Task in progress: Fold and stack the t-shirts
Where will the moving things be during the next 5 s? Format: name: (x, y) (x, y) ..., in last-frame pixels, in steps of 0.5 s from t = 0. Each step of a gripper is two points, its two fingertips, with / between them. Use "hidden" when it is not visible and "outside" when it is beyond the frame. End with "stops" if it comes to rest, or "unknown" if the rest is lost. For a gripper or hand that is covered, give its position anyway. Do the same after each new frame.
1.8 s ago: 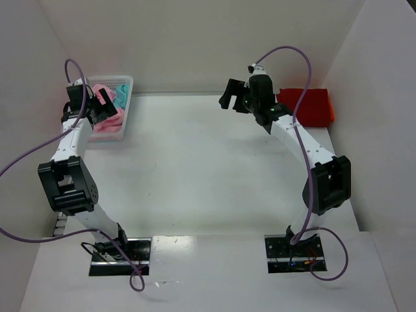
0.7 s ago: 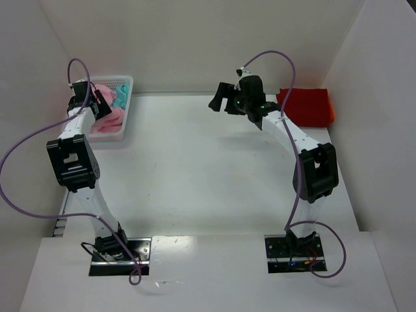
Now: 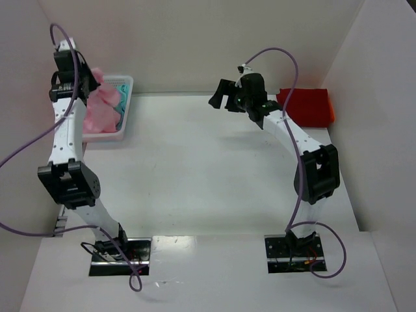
pink t-shirt: (99, 106) (154, 109) (163, 151) (184, 159) (206, 165) (220, 168) stops
left gripper: (99, 84)/(97, 86) (116, 71)/(114, 74) (169, 116)/(166, 119) (182, 117)/(176, 120) (191, 114)/(182, 116) (186, 114)/(176, 116) (167, 116)/(156, 119) (160, 114)/(150, 117) (157, 115)/(147, 119) (154, 116)/(145, 120) (151, 116)/(141, 121)
right gripper: (213, 107)/(228, 110) (246, 99)/(261, 105) (249, 114)/(264, 120) (252, 124)/(267, 130) (254, 133)/(270, 140) (240, 143)/(255, 149) (208, 152)/(223, 155) (208, 148)/(219, 151) (210, 141)/(220, 144) (210, 142)/(220, 145) (209, 150)/(217, 153)

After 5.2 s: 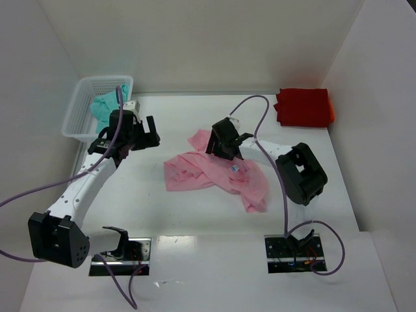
pink t-shirt: (220, 168) (218, 166) (224, 159) (226, 159) (226, 160) (226, 160) (226, 160) (226, 160) (227, 155) (220, 134) (213, 112)
left gripper: (150, 116)/(140, 121) (153, 121)/(143, 125) (163, 128)/(155, 131) (175, 132)/(168, 135) (188, 138)/(180, 141) (194, 137)/(188, 141) (196, 135)/(191, 138) (194, 137)/(192, 139) (190, 128)/(188, 130) (167, 112)/(165, 115) (144, 96)/(142, 99)
right gripper: (208, 153)/(216, 155) (212, 151)/(215, 153) (218, 137)/(220, 138) (221, 142)/(223, 144) (224, 143)/(226, 145) (226, 143)/(228, 145) (226, 143)/(228, 145) (227, 142)/(229, 144) (237, 133)/(238, 135) (251, 110)/(252, 112) (266, 86)/(266, 90)

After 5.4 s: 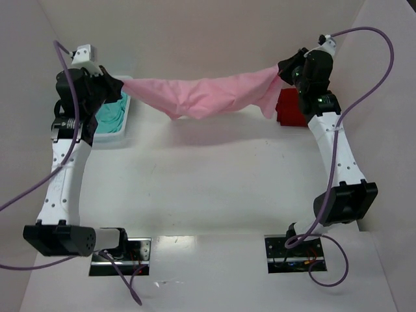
pink t-shirt: (207, 94) (203, 109) (204, 115) (201, 129) (208, 144) (216, 154) (215, 155) (214, 155) (214, 155) (214, 155) (210, 150)
left gripper: (124, 83)/(122, 85) (106, 84)/(105, 87) (100, 78)/(99, 82) (111, 81)/(109, 85) (127, 99)/(126, 102) (141, 116)/(139, 118) (147, 118)/(146, 120) (153, 120)/(151, 122) (152, 120)/(151, 122) (152, 120)/(151, 122) (146, 112)/(145, 114)
right gripper: (278, 66)/(278, 70) (299, 68)/(299, 72) (306, 74)/(306, 78) (294, 99)/(295, 102) (287, 122)/(289, 125) (280, 140)/(283, 143) (259, 153)/(267, 159) (241, 164)/(254, 173) (239, 168)/(248, 175) (237, 172)/(243, 177) (239, 156)/(241, 158)

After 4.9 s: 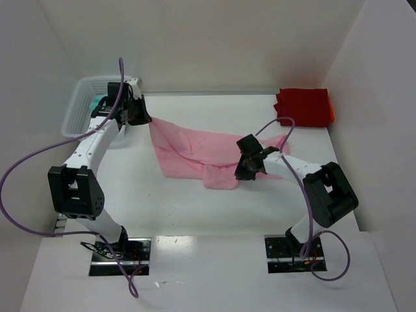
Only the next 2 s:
pink t-shirt: (213, 155) (201, 135) (197, 102) (194, 72) (190, 91)
left gripper: (152, 120)/(151, 122) (128, 87)/(127, 90) (108, 62)/(107, 65) (87, 35)/(86, 38) (81, 27)/(81, 30)
right gripper: (236, 175)/(239, 178) (248, 94)/(250, 97) (271, 56)/(272, 59) (296, 31)/(297, 34) (300, 52)/(300, 55)

